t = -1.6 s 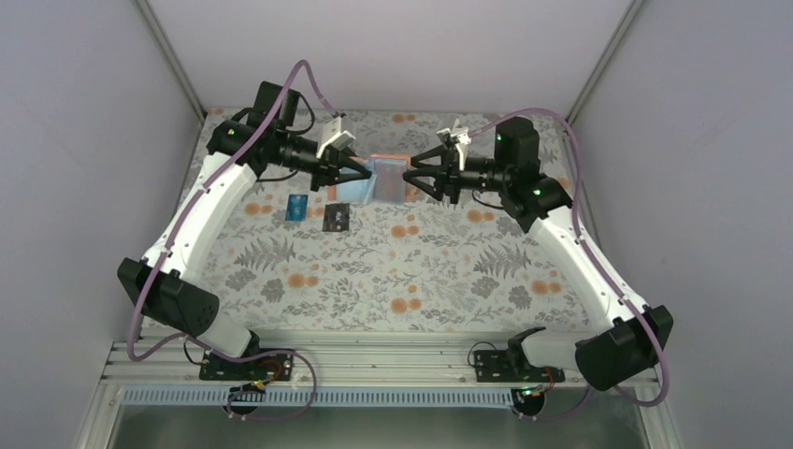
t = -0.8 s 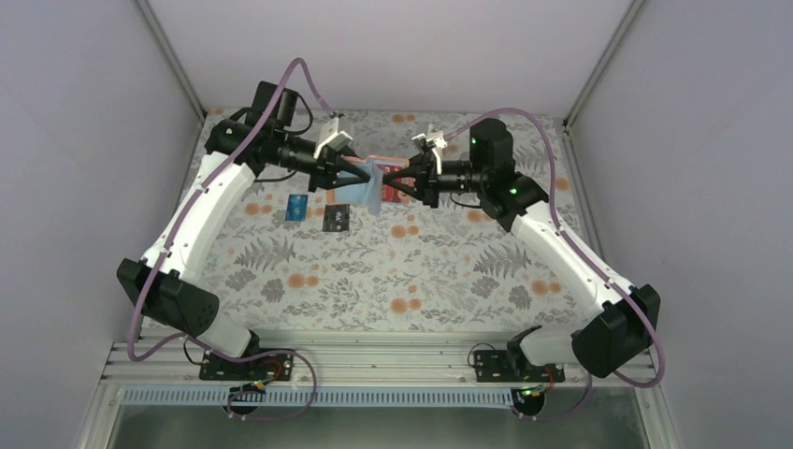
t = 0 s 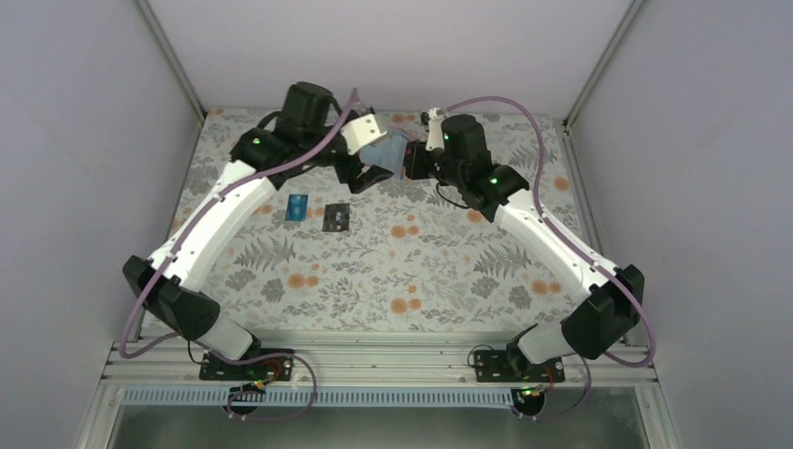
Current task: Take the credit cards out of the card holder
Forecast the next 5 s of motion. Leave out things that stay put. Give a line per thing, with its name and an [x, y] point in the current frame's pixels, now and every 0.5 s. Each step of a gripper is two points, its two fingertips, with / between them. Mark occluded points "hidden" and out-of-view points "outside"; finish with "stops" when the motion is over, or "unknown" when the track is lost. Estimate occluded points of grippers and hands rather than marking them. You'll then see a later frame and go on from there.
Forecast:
pink card holder with blue sleeves: [384, 153] [379, 151] [383, 147] [378, 156] [367, 166] [372, 164] [392, 152] [385, 162] [371, 161] [368, 154] [368, 154]
red credit card: hidden hidden [400, 154] [396, 161] [384, 168] [386, 165] [404, 155] [399, 164] [385, 164] [379, 159] [379, 159]
robot's left gripper: [372, 132]/[390, 174] [360, 122]/[385, 159] [265, 105]/[300, 131] [344, 126]/[362, 158] [339, 144]/[357, 167] [315, 141]/[335, 172] [261, 114]/[302, 127] [276, 107]/[305, 139] [342, 158]/[349, 177] [363, 159]/[367, 171] [364, 149]/[366, 158]
robot's right gripper: [398, 149]/[401, 149] [387, 151]/[389, 151] [397, 147]/[400, 147] [407, 152]/[410, 152] [374, 165]/[376, 164] [390, 152]/[392, 151] [403, 151]/[405, 151] [400, 155]/[402, 155] [379, 162]/[381, 161] [375, 150]/[376, 149] [374, 155]/[375, 153]

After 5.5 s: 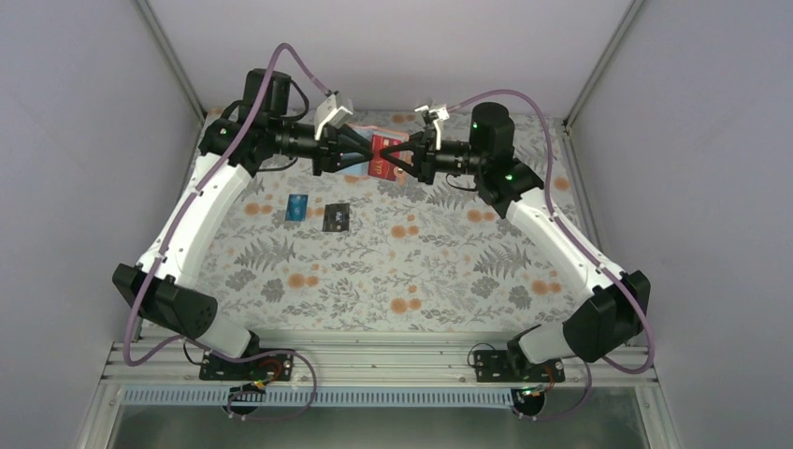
pink card holder with blue sleeves: [373, 151] [375, 144] [381, 136] [384, 134] [383, 138] [378, 148] [373, 156] [365, 151] [361, 157] [364, 160] [383, 136]
red credit card: [385, 158] [385, 150] [391, 143] [393, 140] [395, 147] [396, 156] [394, 160] [385, 153] [381, 158] [383, 164] [395, 140]
robot's left gripper: [371, 147]/[373, 157] [371, 144]/[373, 156] [377, 142]/[379, 153] [382, 138]/[383, 139] [362, 144]/[362, 146] [340, 123]/[358, 157] [364, 158]/[364, 161] [355, 154]/[355, 157] [353, 162]/[353, 164] [354, 168]/[354, 170] [294, 118]/[310, 129]
robot's right gripper: [380, 153]/[381, 151] [381, 145]/[382, 144] [387, 137]/[388, 136] [391, 133]/[392, 131] [393, 141]/[394, 139] [392, 152]/[393, 150] [391, 159]/[392, 155] [400, 179]/[402, 156] [395, 164]/[396, 162] [382, 169]/[382, 166] [392, 145]/[393, 144]

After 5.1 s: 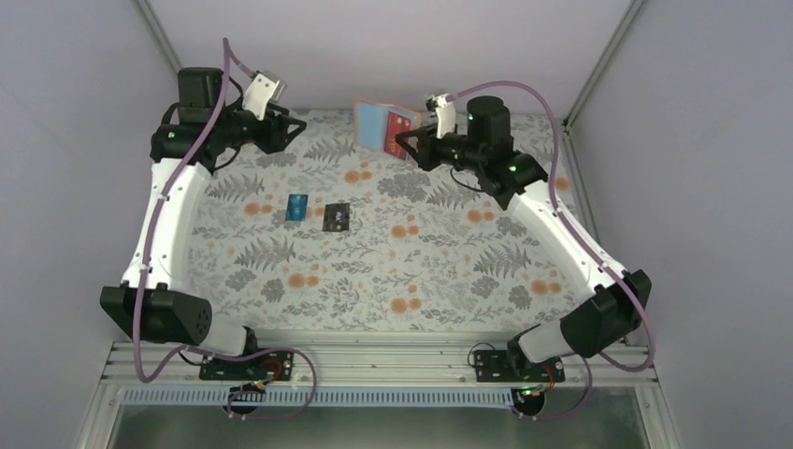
pink card holder with blue sleeves: [387, 130] [379, 141] [374, 145] [374, 147] [375, 149] [377, 150] [378, 149] [378, 151] [380, 154] stops
red credit card: [398, 135] [388, 145] [384, 150] [385, 152] [387, 154] [388, 155] [383, 155] [379, 157] [375, 161] [382, 164] [380, 165]
robot's left gripper: [289, 113]/[306, 125] [376, 151]/[379, 160] [373, 147]/[376, 155] [370, 147]/[373, 155] [368, 149]/[370, 158] [376, 156]/[377, 160] [375, 159]/[376, 160] [365, 157]/[365, 159] [356, 158]/[356, 159] [367, 162]/[367, 164] [372, 161]/[372, 163]
robot's right gripper: [397, 137]/[399, 136] [388, 147]/[390, 146] [383, 152]/[384, 151] [383, 155]/[384, 153] [386, 157]/[387, 155] [388, 158]/[388, 156] [389, 168]/[390, 161] [394, 168]/[395, 161] [399, 167]/[399, 164] stops

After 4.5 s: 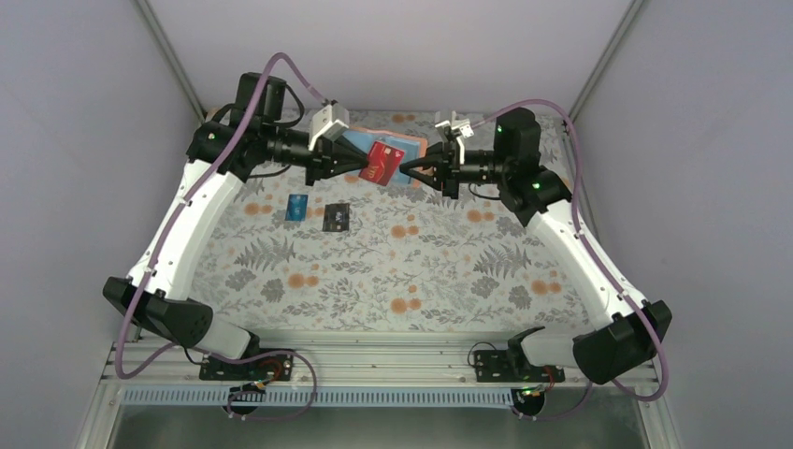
pink card holder with blue sleeves: [383, 156] [383, 158] [387, 150] [384, 152] [382, 156] [382, 156] [382, 157] [387, 155] [402, 145] stops
red credit card: [382, 164] [380, 165] [385, 158] [384, 160] [382, 165] [379, 165] [375, 165] [352, 176] [290, 215] [260, 209] [252, 199]
robot's left gripper: [367, 160]/[368, 164] [372, 161]/[372, 163] [376, 155]/[376, 156] [372, 151]/[373, 157] [370, 154]/[370, 155] [362, 150]/[362, 151] [364, 152]/[365, 164] [338, 144]/[338, 145] [283, 215]/[284, 215] [249, 211]/[250, 211] [245, 198]/[246, 198]
robot's right gripper: [400, 168]/[401, 166] [400, 170]/[400, 167] [398, 168]/[399, 164] [397, 168]/[397, 165] [397, 172]/[397, 170] [397, 173]/[398, 171] [398, 174]/[398, 172] [406, 163]/[407, 161] [417, 159]/[418, 157] stops

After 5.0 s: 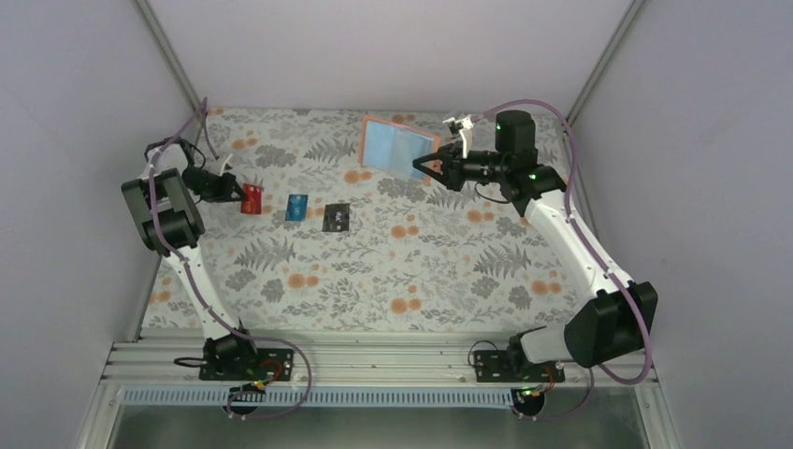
pink card holder with blue sleeves: [399, 149] [392, 150] [386, 151] [378, 152] [365, 156] [364, 162] [366, 163] [365, 169] [364, 169] [354, 165] [355, 160]
robot's left gripper: [246, 199]/[247, 198] [246, 204]/[255, 203] [226, 169]/[250, 172] [300, 113]/[317, 143] [331, 132]/[341, 160] [344, 160]/[343, 162] [343, 158]/[343, 160] [343, 164]/[343, 166] [348, 168]/[348, 170] [348, 151]/[356, 180] [347, 148]/[358, 177]
robot's right gripper: [414, 163]/[415, 161] [414, 164]/[415, 162] [411, 168]/[412, 167] [392, 164]/[393, 163] [383, 168]/[384, 166] [382, 172]/[383, 168] [392, 186]/[392, 166] [393, 180]/[392, 176] [373, 170]/[373, 168] [362, 167]/[363, 165] [362, 161]/[363, 159]

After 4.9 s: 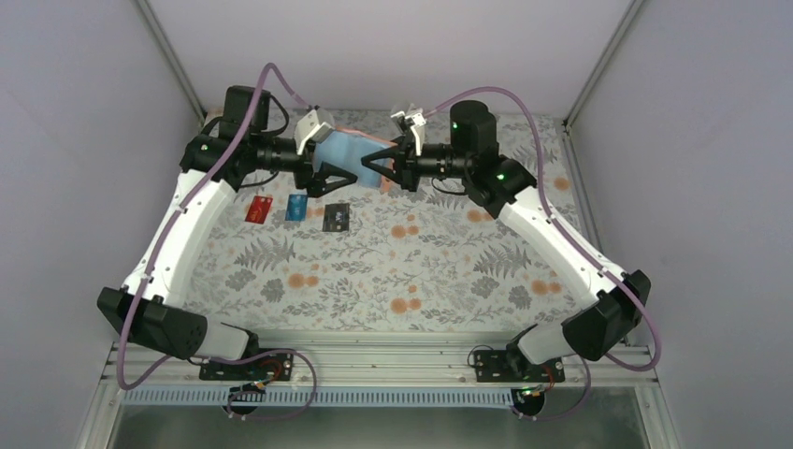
pink card holder with blue sleeves: [354, 160] [360, 161] [362, 165] [370, 158] [414, 137] [396, 156] [373, 150] [369, 150] [370, 157] [373, 163] [371, 166]
teal-blue credit card: hidden [378, 169] [379, 170] [380, 167] hidden hidden [381, 152] [376, 154] [376, 161] [377, 168] [375, 171]
robot's left gripper: [346, 146]/[356, 178] [357, 168]/[358, 171] [355, 172]/[356, 175] [353, 168]/[354, 179] [331, 134]/[349, 161] [352, 151]/[363, 174] [360, 160]/[364, 172] [351, 148]/[355, 157] [365, 160]/[366, 163] [364, 169]/[365, 171] [362, 172]/[362, 174]
robot's right gripper: [362, 160]/[363, 158] [367, 170]/[373, 156] [383, 178]/[389, 163] [377, 174]/[378, 172] [429, 161]/[432, 160] [406, 170]/[408, 169] [381, 160]/[383, 158] [378, 168]/[379, 166] [378, 171]/[378, 169] [381, 184]/[384, 169] [387, 177]/[387, 175]

